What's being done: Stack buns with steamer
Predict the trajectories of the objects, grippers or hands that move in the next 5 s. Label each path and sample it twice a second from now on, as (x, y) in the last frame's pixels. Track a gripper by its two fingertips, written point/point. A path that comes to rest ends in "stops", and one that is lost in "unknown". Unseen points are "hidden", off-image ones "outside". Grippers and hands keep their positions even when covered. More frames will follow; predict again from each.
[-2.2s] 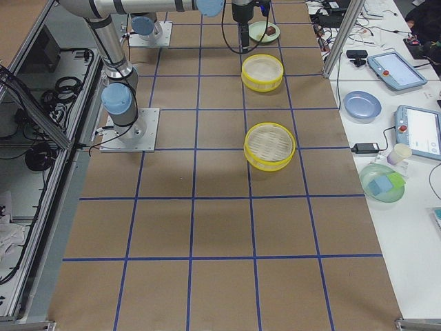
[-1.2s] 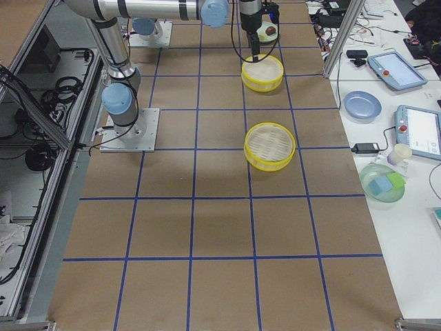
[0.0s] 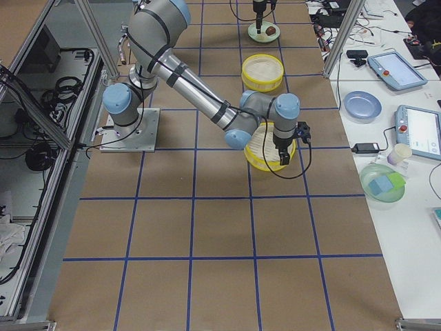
yellow steamer tray: (269, 146) (269, 146) (269, 146) (268, 142) (267, 136) (266, 131) (266, 109) (266, 82) (267, 55) (266, 59) (265, 62)
white bun: (260, 34) (262, 33) (264, 31) (264, 39) (262, 48) (261, 58) hidden hidden hidden hidden hidden
robot's left gripper: (260, 27)/(259, 34) (260, 34)/(259, 39) (264, 33)/(264, 34) (272, 30)/(272, 30) (271, 45)/(272, 46) (261, 59)/(261, 59) (260, 53)/(263, 58) (267, 32)/(270, 38) (268, 19)/(268, 28) (265, 18)/(267, 27) (266, 23)/(271, 30)
robot's right gripper: (278, 148)/(282, 164) (275, 157)/(278, 171) (274, 160)/(276, 170) (274, 165)/(274, 168) (271, 163)/(271, 165) (269, 152)/(270, 154) (268, 129)/(269, 131) (266, 94)/(266, 96) (264, 69)/(264, 70) (264, 73)/(264, 74) (263, 75)/(263, 76)

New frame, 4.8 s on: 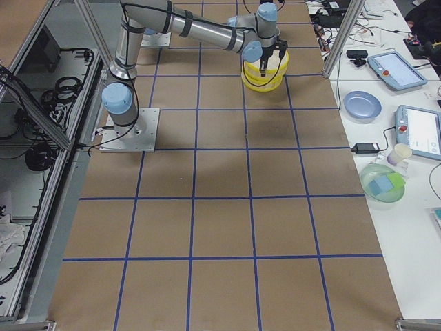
brown bun: hidden hidden hidden hidden hidden (275, 37) (269, 46) (266, 51) stops
robot's left gripper: (265, 22)/(270, 29) (266, 25)/(273, 31) (269, 31)/(273, 34) (274, 25)/(275, 26) (280, 27)/(281, 27) (274, 41)/(275, 41) (267, 47)/(272, 48) (263, 44)/(273, 46) (262, 24)/(268, 30) outside/(256, 4) outside
robot's right gripper: (263, 75)/(263, 76) (262, 76)/(262, 78) (262, 75)/(261, 79) (266, 58)/(264, 71) (256, 43)/(258, 57) (247, 40)/(252, 53) (243, 39)/(247, 52) (239, 40)/(243, 53) (238, 40)/(241, 54) stops

